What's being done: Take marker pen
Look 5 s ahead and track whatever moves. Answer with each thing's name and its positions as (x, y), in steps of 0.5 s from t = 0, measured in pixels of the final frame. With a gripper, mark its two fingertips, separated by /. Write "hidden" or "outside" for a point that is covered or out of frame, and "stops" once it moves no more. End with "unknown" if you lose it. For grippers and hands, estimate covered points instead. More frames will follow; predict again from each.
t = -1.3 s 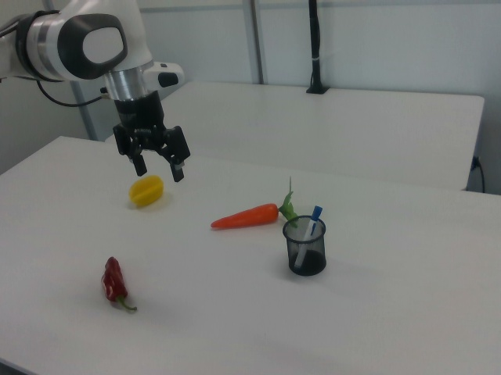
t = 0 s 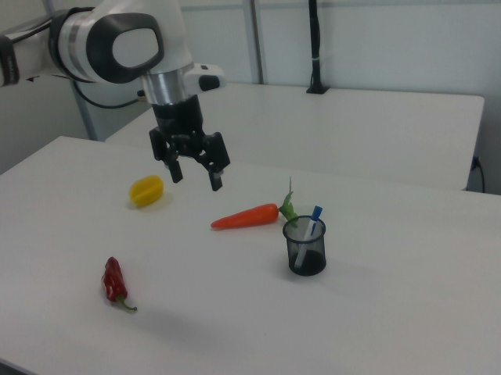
blue and white marker pen: (308, 237) (308, 237) (308, 237) (308, 237) (308, 237) (308, 235) (311, 224) (299, 212) (269, 199) (229, 199) (174, 220)
gripper: (217, 187)/(180, 181) (281, 194)/(246, 187) (318, 199)/(288, 188) (329, 209)/(305, 200) (328, 216)/(311, 209) (324, 214)/(316, 211) (324, 205)/(318, 203) (325, 169)/(320, 167) (307, 146)/(301, 144) (240, 171)/(234, 169) (192, 196)/(187, 195)

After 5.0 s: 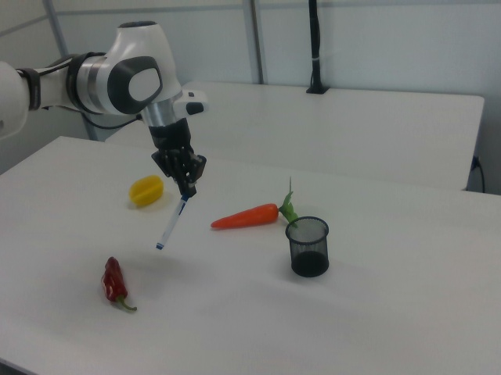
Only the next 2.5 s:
blue and white marker pen: (174, 220) (176, 236) (178, 252) (178, 258) stops
gripper: (193, 196)/(187, 195) (191, 220)/(185, 219) (192, 222)/(185, 220) (201, 213)/(174, 207) (185, 182)/(155, 177) (173, 170)/(139, 166)

